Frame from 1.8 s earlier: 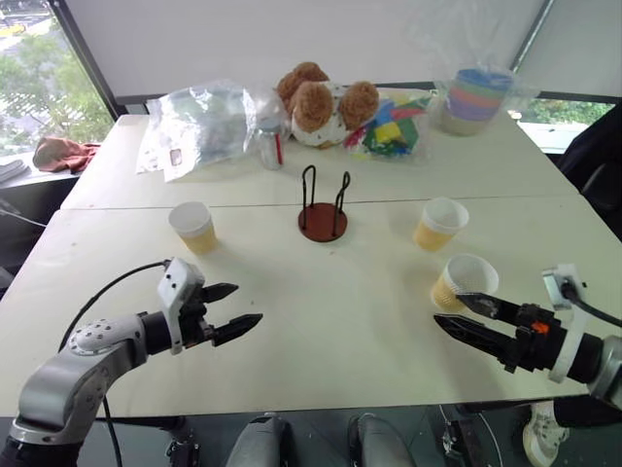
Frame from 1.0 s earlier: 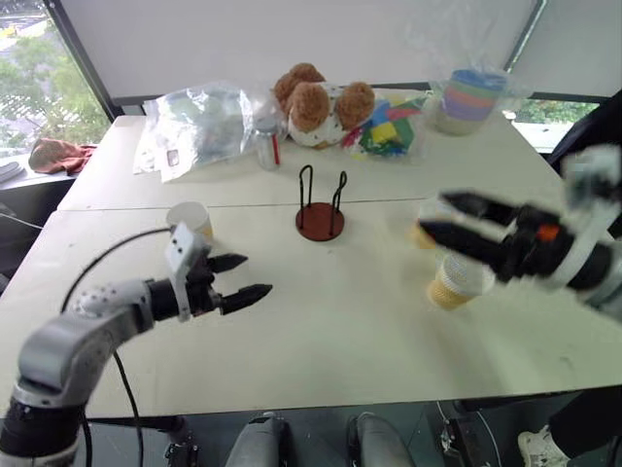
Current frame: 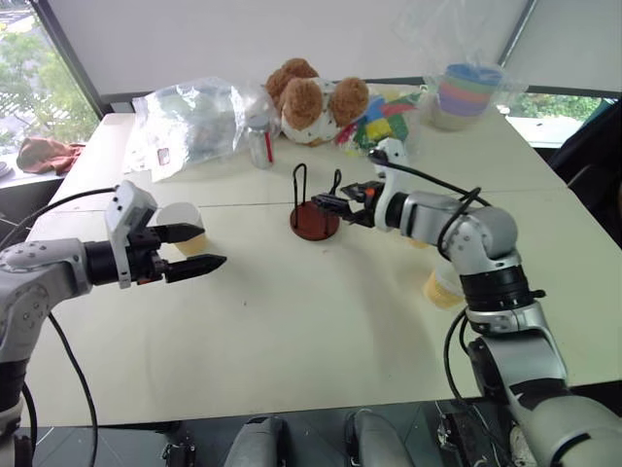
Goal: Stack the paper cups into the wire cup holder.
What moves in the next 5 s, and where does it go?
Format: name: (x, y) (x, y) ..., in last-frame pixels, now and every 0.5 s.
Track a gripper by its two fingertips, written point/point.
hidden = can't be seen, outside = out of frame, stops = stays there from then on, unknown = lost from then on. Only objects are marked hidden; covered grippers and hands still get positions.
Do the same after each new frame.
wire cup holder with wooden base: (317, 206) (312, 206) (317, 225) (322, 243) (324, 250) stops
yellow and white paper cup: (459, 280) (456, 280) hidden hidden (455, 279) (455, 279) (458, 278) (402, 167) (370, 171) (347, 212) (334, 245)
left gripper: (205, 230)/(227, 259) (204, 224)/(227, 253) (214, 220)/(235, 250) (224, 216)/(242, 247) (251, 231)/(259, 269) (276, 247)/(276, 293) (281, 248)/(283, 296) (248, 239)/(254, 281) (243, 238)/(251, 277) (247, 238)/(256, 277) (253, 238)/(262, 278)
right gripper: (339, 189)/(311, 198) (322, 191)/(315, 194) (332, 206)/(317, 213) (342, 221)/(320, 233) (397, 240)/(380, 263) (447, 265)/(438, 295) (461, 278)/(450, 295) (415, 171)/(399, 191) (382, 163)/(374, 187) (356, 186)/(359, 212) (370, 186)/(378, 213)

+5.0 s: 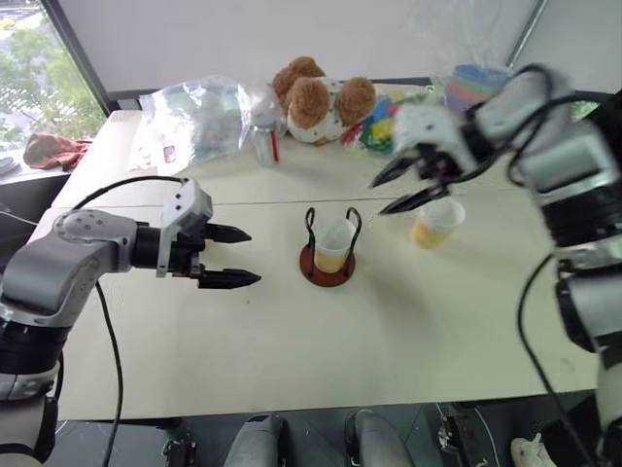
yellow and white paper cup: (437, 222) (428, 220) (394, 170) (351, 154) (331, 197) (330, 191) (336, 195) (340, 203) (334, 215) (325, 228) (326, 238)
left gripper: (253, 238)/(262, 278) (274, 234)/(281, 276) (254, 229)/(263, 269) (236, 222)/(247, 260) (239, 225)/(252, 263) (242, 226)/(257, 263) (248, 224)/(261, 261) (251, 224)/(266, 260) (254, 224)/(269, 260) (257, 225)/(272, 261) (237, 222)/(250, 255)
right gripper: (370, 186)/(378, 213) (438, 201)/(435, 225) (405, 162)/(400, 182) (363, 153)/(357, 169) (346, 197)/(341, 211) (351, 189)/(344, 205) (359, 195)/(355, 209) (363, 200)/(362, 213) (357, 200)/(367, 216) (350, 200)/(372, 219) (352, 197)/(367, 220)

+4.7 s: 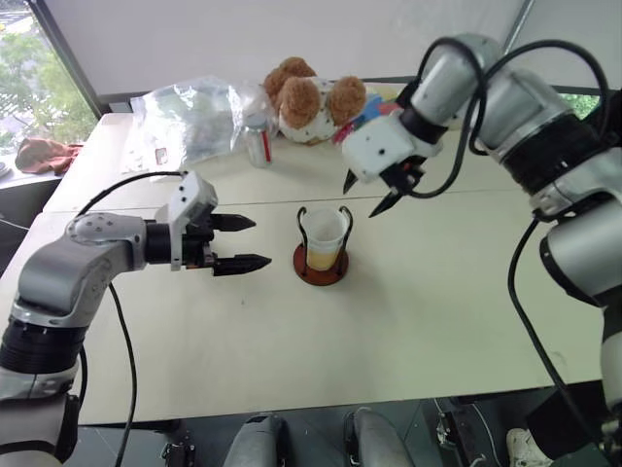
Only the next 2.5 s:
yellow and white paper cup: (182, 229) (185, 227) (187, 226) (192, 207) (301, 169) (332, 193)
left gripper: (257, 225)/(272, 260) (224, 220)/(236, 252) (192, 216)/(200, 245) (191, 212)/(197, 223) (294, 171)/(303, 190) (323, 190)/(327, 211)
right gripper: (343, 194)/(368, 217) (358, 199)/(366, 222) (373, 205)/(364, 228) (390, 217)/(374, 238) (443, 219)/(422, 239) (462, 224)/(438, 242)

